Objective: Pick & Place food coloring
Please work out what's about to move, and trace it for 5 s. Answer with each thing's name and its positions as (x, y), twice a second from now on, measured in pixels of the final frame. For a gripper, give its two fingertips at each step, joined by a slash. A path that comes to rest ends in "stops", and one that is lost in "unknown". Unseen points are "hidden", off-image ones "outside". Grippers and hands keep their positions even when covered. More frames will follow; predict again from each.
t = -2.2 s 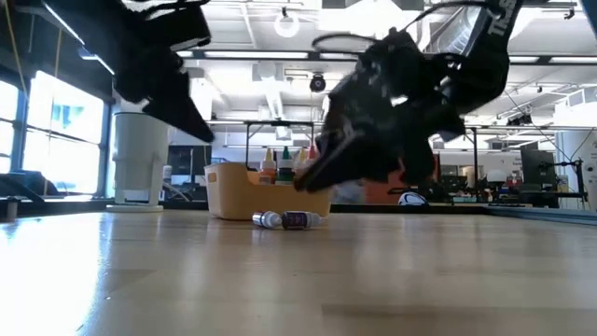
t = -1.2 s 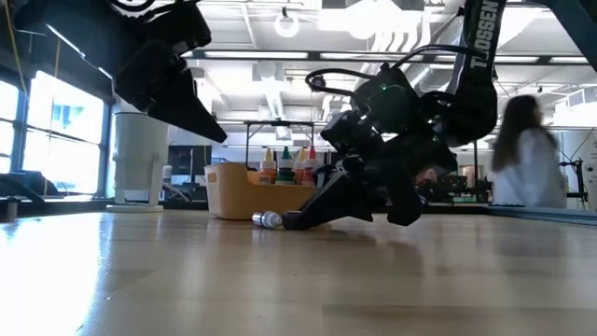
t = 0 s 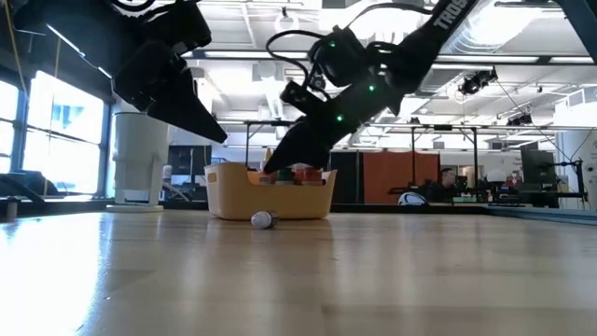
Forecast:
blue-label food coloring bottle: (265, 220) (265, 220) (263, 220) (261, 220) (259, 219) (260, 208) (266, 154) hidden hidden hidden hidden
robot's left gripper: (226, 137)/(226, 138) (212, 152)/(209, 154) (211, 153)/(208, 155) (212, 152)/(209, 154) (212, 152)/(209, 154) (212, 152)/(209, 154) (211, 153)/(208, 155) (212, 153)/(209, 154) (213, 119)/(212, 119) (162, 36)/(161, 32) (145, 40)/(136, 28)
robot's right gripper: (264, 170)/(267, 167) (257, 175)/(255, 168) (266, 182)/(255, 176) (263, 228)/(252, 219) (263, 229)/(255, 224) (260, 230)/(255, 227) (259, 145)/(259, 144) (268, 158)/(271, 155) (287, 89)/(289, 84) outside/(440, 8) (478, 23)/(469, 31)

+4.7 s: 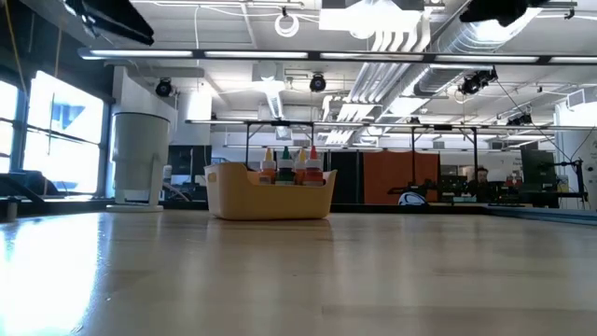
robot's left gripper: (155, 42)/(155, 34) (137, 47)/(128, 35) (143, 59)/(130, 50) (143, 65)/(131, 57) stops
robot's right gripper: (465, 8)/(457, 17) (490, 18)/(481, 28) (495, 24)/(483, 35) (506, 13)/(490, 27) (489, 42)/(475, 54) (490, 67)/(476, 78) stops

